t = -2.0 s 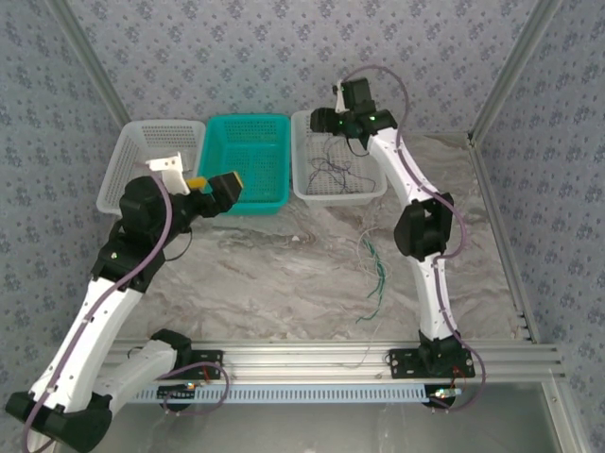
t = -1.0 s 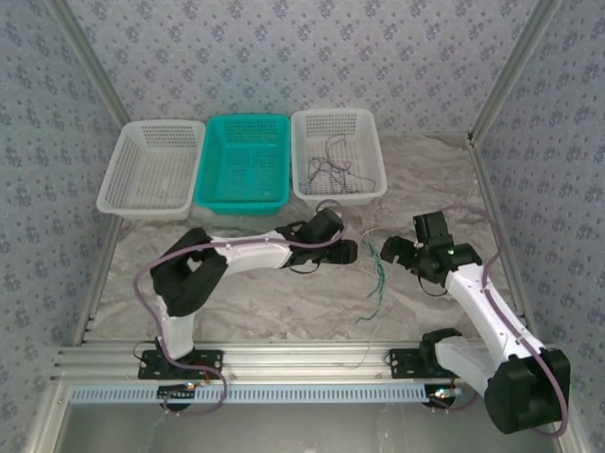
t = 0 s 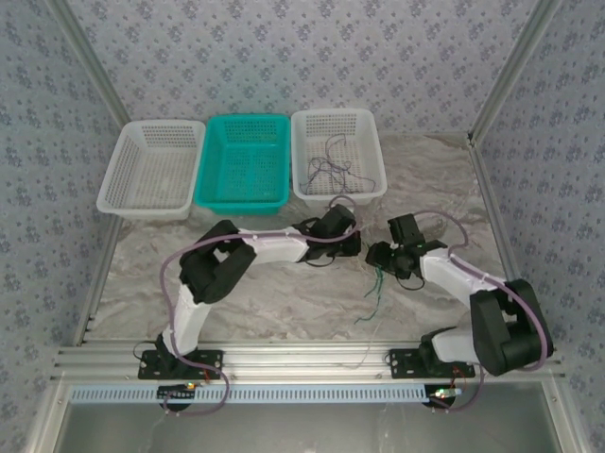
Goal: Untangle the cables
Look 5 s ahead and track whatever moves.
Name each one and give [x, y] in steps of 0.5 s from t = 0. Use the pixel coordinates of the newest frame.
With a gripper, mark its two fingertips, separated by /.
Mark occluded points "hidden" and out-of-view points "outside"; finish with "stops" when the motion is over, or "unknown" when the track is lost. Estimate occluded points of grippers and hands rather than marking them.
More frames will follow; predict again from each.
white cable: [371, 255] [338, 226] [154, 83] [184, 120] [214, 157] [238, 186] stops
white cable: [375, 290] [367, 254] [348, 270] [346, 263] [344, 256] [339, 249] [321, 237] [304, 225] [282, 205] [243, 152] [245, 150]
white cable: [377, 267] [372, 251] [370, 258] [365, 246] [361, 235] [360, 227] [373, 232] [386, 237] [395, 240] [388, 239] [375, 228]
short green cable: [376, 275] [364, 250] [365, 261] [362, 251] [358, 240] [358, 232] [369, 238] [380, 244] [388, 248] [382, 245] [373, 232]
long green cable: [375, 287] [366, 251] [357, 268] [355, 258] [353, 248] [353, 241] [362, 246] [372, 251] [379, 255] [374, 254] [366, 244]
robot's left gripper: [358, 245]/[358, 245] [317, 194]/[317, 194] [175, 105]/[175, 105] [166, 44]/[166, 44] [207, 139]/[225, 133] [237, 166]/[262, 170] [312, 258]/[324, 276] [314, 242]/[314, 242] [265, 191]/[265, 191] [217, 91]/[217, 91] [216, 119]/[238, 117]
robot's right gripper: [372, 258]/[388, 266] [374, 255]/[377, 256] [379, 255]/[379, 256] [379, 255]/[379, 255] [378, 254]/[379, 255] [358, 219]/[358, 220] [352, 211]/[352, 211] [373, 212]/[373, 212] [401, 236]/[402, 236] [391, 233]/[391, 233] [384, 230]/[385, 230]

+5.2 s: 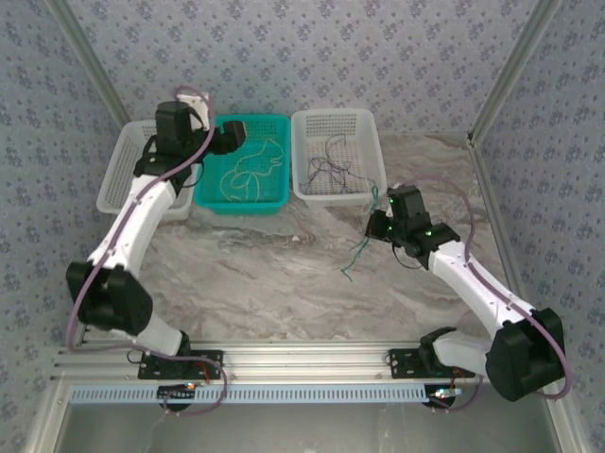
white cable: [368, 222] [327, 202] [306, 180] [290, 157] [260, 119] [227, 77] [219, 73] [241, 136] [248, 181] stops
short green cable: [368, 224] [331, 215] [337, 233] [353, 258] [360, 266] [363, 269] [366, 271] [365, 270] [355, 261] [333, 238] [311, 216]
long green cable: [362, 239] [333, 235] [337, 255] [348, 281] [353, 287] [356, 287] [357, 288] [357, 287] [348, 280] [330, 261] [313, 243]
robot's left gripper: [215, 128]/[240, 126] [266, 163]/[283, 162] [306, 186]/[309, 184] [285, 160]/[285, 160] [256, 139]/[256, 139] [171, 25]/[171, 25] [188, 38]/[188, 38] [219, 90]/[219, 90] [229, 149]/[252, 146] [227, 131]/[255, 127] [275, 175]/[290, 168]
robot's right gripper: [372, 223]/[372, 223] [331, 212]/[332, 212] [314, 207]/[315, 207] [351, 231]/[352, 231] [365, 256]/[365, 256] [375, 265]/[375, 266] [372, 264]/[373, 265] [372, 264]/[372, 265] [369, 259]/[370, 259] [351, 222]/[351, 222] [312, 203]/[313, 203]

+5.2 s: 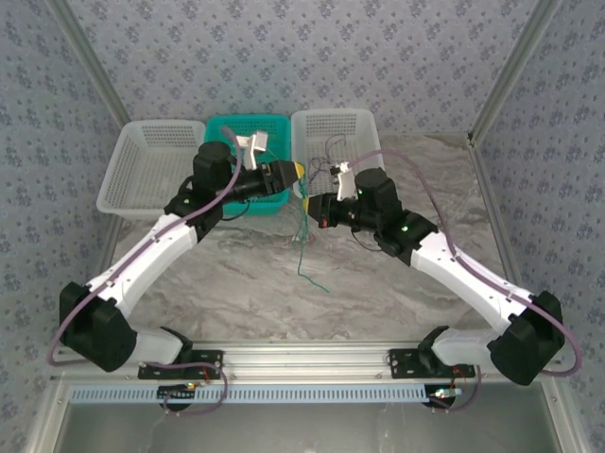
short green cable: [302, 207] [302, 209] [302, 211] [307, 216] [325, 214] [335, 214] [336, 218] [338, 223] [319, 218] [307, 215] [308, 216]
long green cable: [305, 236] [301, 236] [297, 235] [298, 238] [319, 240] [334, 243] [339, 246] [343, 250] [330, 247] [320, 244] [323, 243]
robot's left gripper: [293, 174]/[302, 170] [299, 172]/[299, 172] [298, 180]/[298, 180] [315, 193]/[315, 193] [315, 191]/[315, 191] [281, 182]/[281, 182] [312, 184]/[321, 183] [325, 188]/[326, 188] [306, 191]/[306, 191] [292, 185]/[292, 185] [293, 186]/[293, 186]
robot's right gripper: [306, 203]/[306, 203] [300, 200]/[300, 200] [311, 198]/[320, 197] [316, 192]/[322, 192] [320, 191]/[320, 191] [369, 194]/[370, 195] [337, 202]/[338, 202] [330, 201]/[330, 201] [376, 194]/[376, 195] [363, 196]/[378, 202] [312, 192]/[317, 191]

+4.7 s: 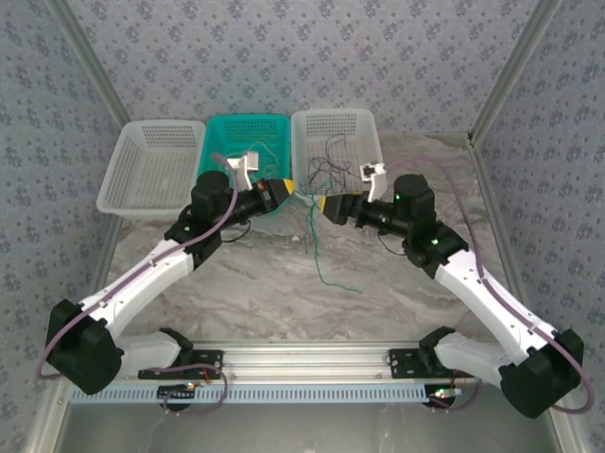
short green cable: [307, 215] [308, 216] [308, 216] [306, 216] [273, 222] [247, 224] [240, 219] [188, 158] [165, 174] [172, 190] [174, 193]
long green cable: [320, 244] [325, 243] [324, 243] [319, 243] [323, 218] [334, 202] [348, 200] [316, 180] [319, 182] [313, 194] [302, 196]
robot's left gripper: [292, 185]/[292, 185] [293, 186]/[293, 186] [292, 185]/[292, 185] [292, 185]/[292, 185] [284, 191]/[284, 191] [243, 179]/[243, 179] [243, 182]/[243, 182] [174, 147]/[174, 147] [130, 139]/[135, 136] [154, 126]/[170, 108] [269, 172]/[280, 188]
robot's right gripper: [322, 200]/[339, 198] [312, 190]/[318, 189] [324, 191]/[331, 190] [317, 194]/[326, 194] [340, 187]/[341, 187] [412, 204]/[413, 204] [397, 191]/[398, 191] [322, 157]/[322, 157] [336, 166]/[336, 166] [333, 171]/[333, 171] [313, 170]/[314, 170]

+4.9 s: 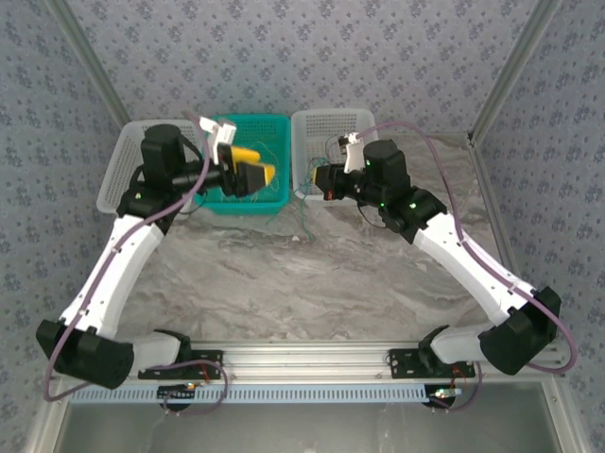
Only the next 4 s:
long green cable: [302, 196] [302, 193] [270, 194] [173, 126] [176, 176] [173, 181] stops
robot's left gripper: [258, 157]/[272, 168] [288, 204]/[295, 213] [273, 188]/[273, 188] [177, 143]/[177, 142] [158, 158]/[168, 151] [167, 149]/[183, 143] [181, 226]/[215, 224] [160, 236]/[195, 228] [166, 231]/[197, 224]
robot's right gripper: [315, 172]/[315, 172] [310, 166]/[311, 166] [306, 165]/[321, 164] [330, 168]/[348, 169] [349, 176]/[367, 179] [397, 182]/[419, 193] [414, 219]/[442, 224] [412, 223]/[442, 227] [403, 217]/[436, 219]

